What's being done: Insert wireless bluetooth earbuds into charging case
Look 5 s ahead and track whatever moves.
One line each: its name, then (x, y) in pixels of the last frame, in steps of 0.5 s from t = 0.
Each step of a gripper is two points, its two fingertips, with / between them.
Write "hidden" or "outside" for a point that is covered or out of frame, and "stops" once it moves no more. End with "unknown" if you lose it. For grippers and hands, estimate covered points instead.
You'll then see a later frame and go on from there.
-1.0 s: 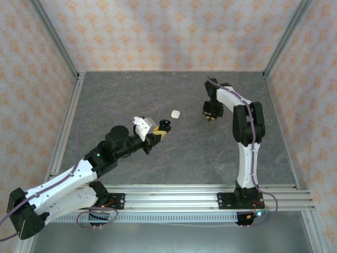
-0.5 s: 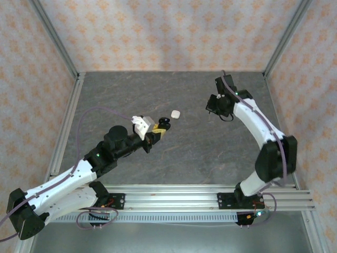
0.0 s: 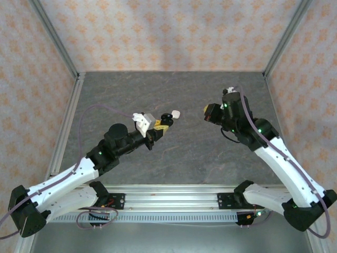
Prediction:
robot's right gripper: (205, 110)/(205, 110) (183, 111)/(183, 111) (171, 110)/(171, 110) (167, 111)/(167, 111) (166, 112)/(167, 111) (164, 114)/(164, 114) (162, 116)/(166, 114) (161, 115)/(167, 112) (164, 109)/(172, 106) (169, 105)/(175, 105) (161, 116)/(166, 117)

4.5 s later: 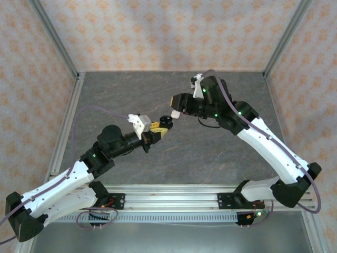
black round charging case: (166, 122) (167, 123) (168, 123) (167, 131) (165, 148) (167, 158) hidden (161, 154) stops
robot's left gripper: (163, 125)/(164, 127) (167, 126)/(168, 128) (167, 125)/(168, 126) (164, 129)/(165, 131) (162, 150)/(163, 151) (166, 155)/(169, 157) (145, 134)/(160, 142) (95, 125)/(117, 125) (90, 131)/(110, 128) (100, 125)/(120, 126) (103, 118)/(121, 118)
robot's right gripper: (169, 105)/(176, 104) (161, 116)/(165, 117) (167, 118)/(170, 117) (182, 120)/(189, 119) (199, 132)/(214, 131) (218, 128)/(241, 129) (240, 122)/(261, 127) (233, 123)/(253, 125) (227, 117)/(246, 118) (228, 116)/(246, 117) (229, 115)/(248, 117)

